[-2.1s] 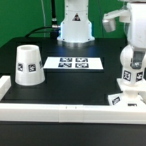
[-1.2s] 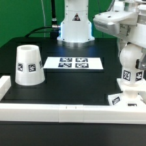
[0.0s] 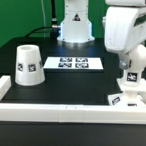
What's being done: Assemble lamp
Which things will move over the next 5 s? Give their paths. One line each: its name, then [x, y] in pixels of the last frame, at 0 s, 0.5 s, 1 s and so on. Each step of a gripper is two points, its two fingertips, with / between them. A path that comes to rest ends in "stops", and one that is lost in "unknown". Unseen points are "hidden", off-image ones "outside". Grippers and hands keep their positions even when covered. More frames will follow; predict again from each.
gripper: [127, 67]/[135, 60] [122, 66]/[140, 60] [119, 64]/[145, 62] [121, 63]/outside [120, 63]/outside [121, 61]/outside [109, 50]/[140, 48] [110, 51]/[141, 49] [82, 47]/[109, 43] [58, 41]/[85, 37] [52, 43]/[78, 39]

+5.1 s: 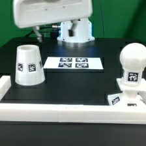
white lamp shade: [29, 65] [29, 65] [29, 65] [32, 64] [46, 59] [60, 54] [74, 48] [91, 37] [109, 26] [127, 25] [134, 43]
gripper: [45, 41]/[70, 37] [24, 43]/[48, 38] [30, 50]/[53, 45] [32, 53]/[53, 48] [40, 53]/[46, 51] [47, 53]/[49, 52] [85, 30]/[87, 29] [110, 6]/[112, 5] [112, 7]/[114, 6] outside outside

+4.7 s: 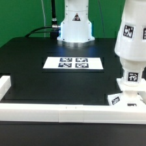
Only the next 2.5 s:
white lamp shade: [136, 31] [133, 51] [132, 56] [132, 64] [132, 68] [132, 68]
gripper: outside outside outside outside [129, 34]/outside [131, 17]/outside

